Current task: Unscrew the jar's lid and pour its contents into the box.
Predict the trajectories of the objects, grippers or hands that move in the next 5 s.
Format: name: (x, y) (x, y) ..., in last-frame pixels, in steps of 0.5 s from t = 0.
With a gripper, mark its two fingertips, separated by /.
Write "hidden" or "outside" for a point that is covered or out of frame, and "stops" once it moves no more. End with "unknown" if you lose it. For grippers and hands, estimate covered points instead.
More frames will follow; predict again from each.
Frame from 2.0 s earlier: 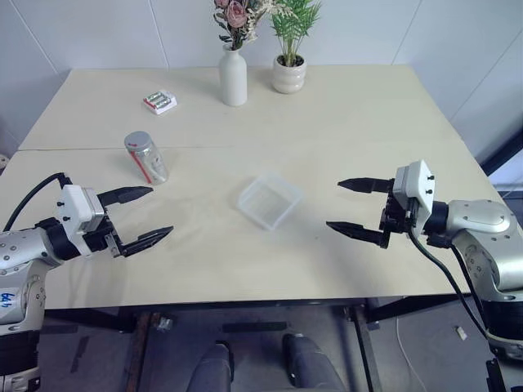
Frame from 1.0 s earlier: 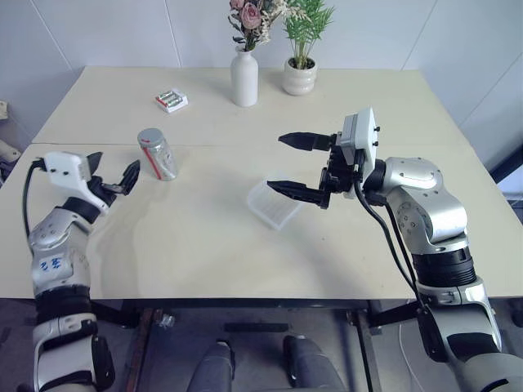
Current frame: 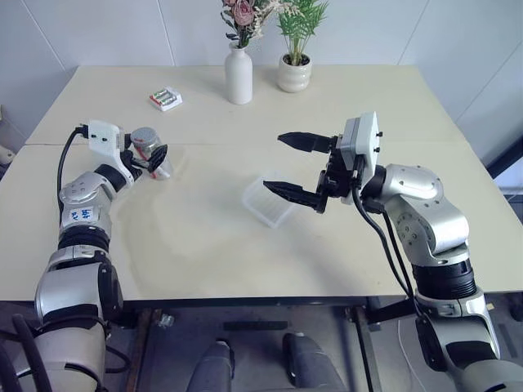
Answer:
silver jar with red stripe: (153, 156) (153, 156) (187, 162) (233, 180) (247, 185) (251, 186) (250, 186) (253, 192) (261, 209) (261, 216) (257, 213)
gray lid with red mark: (144, 136) (145, 136) (179, 142) (226, 158) (243, 161) (248, 163) (247, 163) (251, 168) (258, 184) (260, 193) (255, 188)
left gripper: (136, 134)/(167, 145) (138, 139)/(163, 147) (176, 143)/(195, 156) (225, 159)/(238, 181) (241, 161)/(249, 185) (247, 163)/(254, 189) (245, 162)/(253, 187) (250, 167)/(259, 193) (259, 178)/(266, 210) (261, 185)/(266, 220) (255, 181)/(260, 215)
right gripper: (277, 137)/(262, 182) (278, 138)/(262, 182) (271, 139)/(255, 181) (254, 140)/(232, 178) (261, 145)/(234, 176) (257, 145)/(228, 173) (248, 150)/(232, 171) (249, 156)/(237, 178) (250, 169)/(251, 197) (248, 177)/(257, 208) (244, 171)/(258, 215)

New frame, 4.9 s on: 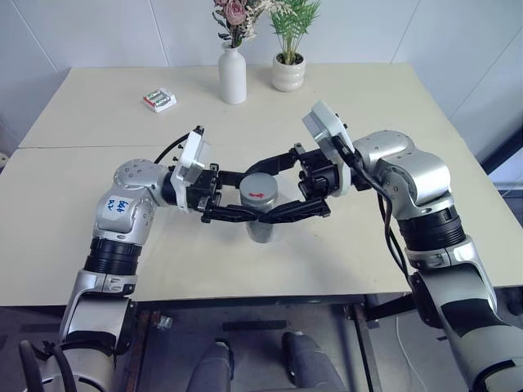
silver jar with red stripe: (260, 213) (246, 211) (247, 209) (250, 208) (250, 207) (249, 205) (246, 207) stops
gray lid with red mark: (258, 189) (244, 186) (245, 184) (248, 184) (248, 182) (247, 180) (244, 182) stops
left gripper: (258, 181)/(262, 216) (244, 180)/(253, 213) (245, 178)/(254, 211) (248, 179)/(256, 211) (248, 178)/(256, 209) (246, 176)/(256, 206) (245, 178)/(254, 208) stops
right gripper: (244, 175)/(258, 219) (244, 156)/(255, 202) (238, 154)/(239, 199) (231, 160)/(226, 202) (229, 157)/(221, 197) (244, 155)/(239, 194) (284, 147)/(275, 180) (274, 145)/(265, 180) (237, 155)/(228, 194) (236, 156)/(227, 195) (262, 149)/(252, 185)

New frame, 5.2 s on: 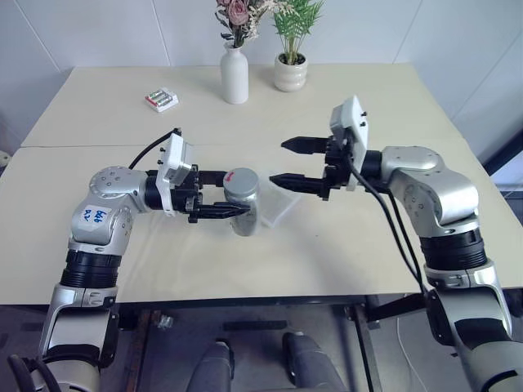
gray lid with red mark: (241, 182) (242, 184) (242, 185) (243, 185) (243, 185) (243, 185) (243, 185) (245, 176) (285, 136) (356, 163) (360, 196)
right gripper: (280, 145)/(269, 178) (291, 149)/(282, 182) (237, 156)/(229, 196) (229, 160)/(219, 198) (232, 159)/(223, 198) (232, 163)/(225, 202) (230, 168)/(225, 199) (231, 160)/(227, 187) (274, 120)/(266, 145) (356, 150)/(339, 163) (364, 184)/(342, 193)

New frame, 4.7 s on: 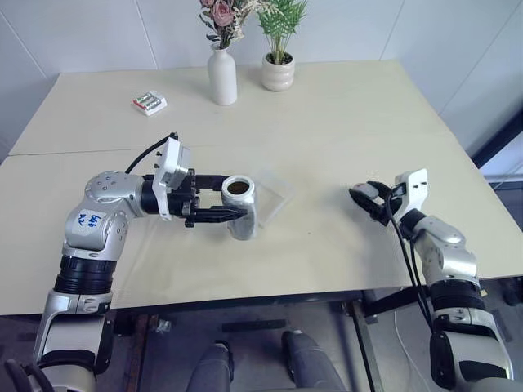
silver jar with red stripe: (240, 207) (240, 207) (218, 158) (228, 146) (245, 145) (261, 143) (277, 128) (283, 115) (274, 96) (229, 106) (209, 127)
left gripper: (239, 184)/(248, 212) (239, 183)/(248, 212) (217, 135)/(229, 160) (229, 132)/(239, 150) (250, 142)/(258, 151) (271, 151)/(276, 152) (283, 145)/(288, 144) (289, 137)/(295, 135) (284, 116)/(289, 109) (226, 108)/(242, 112) (202, 116)/(223, 129)
right gripper: (366, 182)/(349, 189) (362, 185)/(337, 195) (336, 159)/(324, 191) (331, 158)/(320, 192) (332, 164)/(317, 194) (333, 169)/(314, 197) (327, 165)/(309, 190) (320, 151)/(302, 176) (321, 152)/(303, 178) (333, 163)/(317, 190) (338, 172)/(322, 200)

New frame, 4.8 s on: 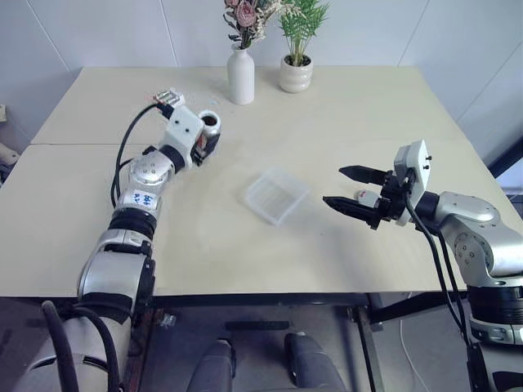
silver jar with red stripe: (207, 133) (214, 117) (232, 108) (284, 122) (281, 115) (232, 112) (170, 149) (148, 160) (165, 161) stops
small brown pellet: hidden hidden hidden (287, 169) (279, 203) stops
left gripper: (198, 125)/(220, 134) (209, 104)/(227, 122) (232, 97)/(245, 117) (291, 139)/(298, 137) (287, 130)/(293, 134) (234, 100)/(244, 123) (157, 139)/(182, 142) (131, 147)/(156, 149) (143, 152)/(170, 150) (141, 152)/(175, 158) (119, 172)/(156, 189)
right gripper: (338, 170)/(322, 198) (338, 175)/(321, 204) (337, 178)/(320, 206) (336, 170)/(316, 197) (330, 169)/(312, 197) (318, 175)/(303, 205) (300, 182)/(290, 217) (298, 180)/(288, 216) (310, 163)/(294, 197) (313, 163)/(296, 198) (322, 166)/(306, 202)

